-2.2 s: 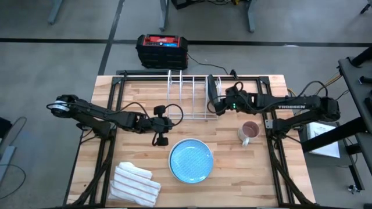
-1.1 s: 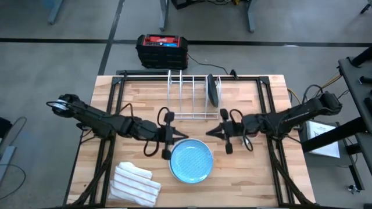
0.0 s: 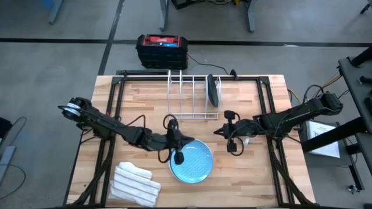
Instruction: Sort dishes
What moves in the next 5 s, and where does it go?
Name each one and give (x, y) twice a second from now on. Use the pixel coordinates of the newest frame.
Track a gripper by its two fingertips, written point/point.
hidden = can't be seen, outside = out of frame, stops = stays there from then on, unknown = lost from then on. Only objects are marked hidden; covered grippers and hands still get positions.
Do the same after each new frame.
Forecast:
blue plate: (192, 161) (192, 161) (192, 161) (192, 161) (192, 160) (192, 159) (193, 157) (194, 155) (194, 152) (194, 150) (194, 148)
robot's left gripper: (193, 141)/(193, 141) (183, 160)/(183, 160) (181, 164)/(181, 164) (181, 165)/(181, 165) (181, 167)/(181, 167) (182, 164)/(182, 164) (185, 163)/(185, 163) (186, 162)/(186, 162) (186, 151)/(186, 151) (179, 139)/(181, 141) (178, 135)/(183, 144)
robot's right gripper: (214, 133)/(214, 133) (219, 142)/(219, 142) (214, 144)/(214, 142) (208, 148)/(210, 144) (207, 149)/(209, 144) (204, 150)/(206, 145) (203, 144)/(203, 142) (202, 139)/(202, 138) (202, 135)/(202, 135) stops

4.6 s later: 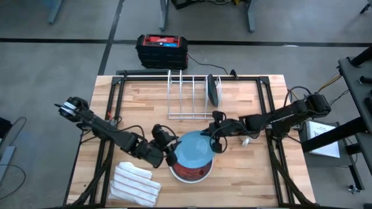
blue plate: (194, 149) (194, 148) (194, 148) (193, 146) (193, 147) (198, 141) (203, 133) (209, 122) (214, 101) (213, 89) (209, 87)
robot's left gripper: (179, 137)/(181, 141) (178, 136)/(183, 145) (185, 142)/(187, 146) (185, 141)/(186, 142) (187, 142)/(187, 143) (192, 141)/(192, 142) (192, 140)/(195, 149) (179, 128)/(184, 138) (170, 122)/(175, 131) (169, 120)/(174, 129) (166, 119)/(171, 128)
robot's right gripper: (201, 133)/(201, 132) (199, 133)/(199, 133) (198, 133)/(198, 133) (199, 133)/(199, 132) (204, 137)/(203, 132) (204, 135)/(203, 133) (208, 132)/(208, 131) (216, 116)/(216, 115) (218, 102)/(217, 102) (213, 90)/(213, 90) (207, 87)/(207, 87)

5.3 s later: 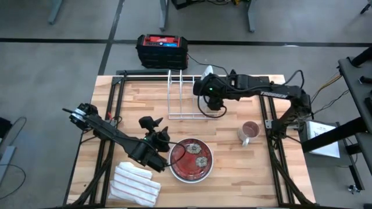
blue plate: (206, 88) (203, 90) (201, 92) (201, 93) stops
robot's left gripper: (162, 118)/(167, 126) (159, 117)/(163, 124) (157, 117)/(162, 124) (157, 117)/(162, 124) (156, 118)/(161, 125) (154, 117)/(159, 124) stops
robot's right gripper: (204, 89)/(204, 89) (199, 93)/(198, 93) (197, 94)/(197, 94) (197, 95)/(196, 95) (198, 96)/(197, 96) (197, 97)/(197, 97) (197, 97)/(196, 97) (197, 97)/(194, 97) (198, 96)/(193, 95) (198, 94)/(193, 93) (204, 87)/(199, 83)

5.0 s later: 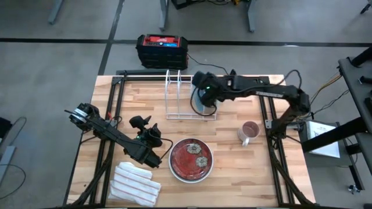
red floral plate: (191, 160) (191, 160) (191, 160) (191, 160) (191, 160) (192, 159) (192, 158) (192, 156) (192, 155) (192, 154) (195, 151)
robot's left gripper: (151, 117)/(157, 123) (156, 118)/(162, 125) (173, 143)/(175, 153) (178, 157)/(178, 166) (180, 160)/(181, 169) (182, 159)/(183, 168) (185, 159)/(186, 168) (185, 156)/(187, 165) (186, 155)/(188, 164) (187, 152)/(189, 160) (186, 149)/(188, 158)
robot's right gripper: (204, 87)/(199, 83) (214, 87)/(215, 83) (217, 118)/(218, 116) (212, 138)/(213, 135) (212, 145)/(214, 140) (208, 147)/(210, 141) (206, 149)/(209, 143) (203, 148)/(205, 143) (201, 146)/(202, 142) (201, 140)/(201, 139) (207, 139)/(208, 136)

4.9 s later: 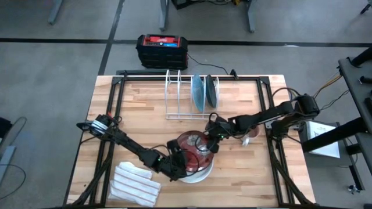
red floral plate: (195, 152) (196, 151) (196, 150) (196, 150) (195, 150) (198, 149) (199, 147) (201, 146) (202, 144) (206, 136) (207, 119)
robot's left gripper: (186, 150)/(188, 158) (186, 148)/(189, 157) (187, 148)/(189, 156) (187, 147)/(190, 156) (188, 147)/(191, 156) (191, 147)/(193, 156) (193, 148)/(194, 157) (193, 151)/(194, 161) (184, 145)/(186, 155) (176, 136)/(179, 146) (169, 129)/(174, 138)
robot's right gripper: (206, 139)/(207, 137) (211, 138)/(212, 135) (212, 140)/(215, 134) (203, 147)/(206, 141) (202, 144)/(203, 141) (204, 139)/(204, 138) (205, 136)/(205, 135) (207, 135)/(207, 135) (209, 134)/(209, 134) (213, 126)/(213, 126) (214, 115)/(214, 115)

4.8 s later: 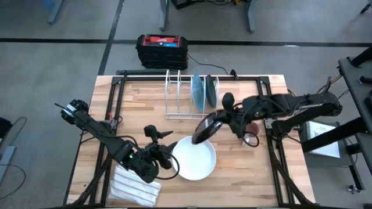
red floral plate: (208, 127) (206, 106) (201, 94) (195, 86) (191, 88) (189, 89) (188, 90) (187, 90) stops
robot's left gripper: (173, 131)/(177, 140) (164, 127)/(170, 136) (160, 125)/(166, 134) (157, 125)/(163, 133) stops
robot's right gripper: (215, 120)/(214, 120) (211, 105)/(211, 105) (201, 95)/(200, 95) (194, 93)/(193, 93) (190, 96)/(189, 96) (188, 96)/(188, 96) (187, 97)/(187, 97) stops

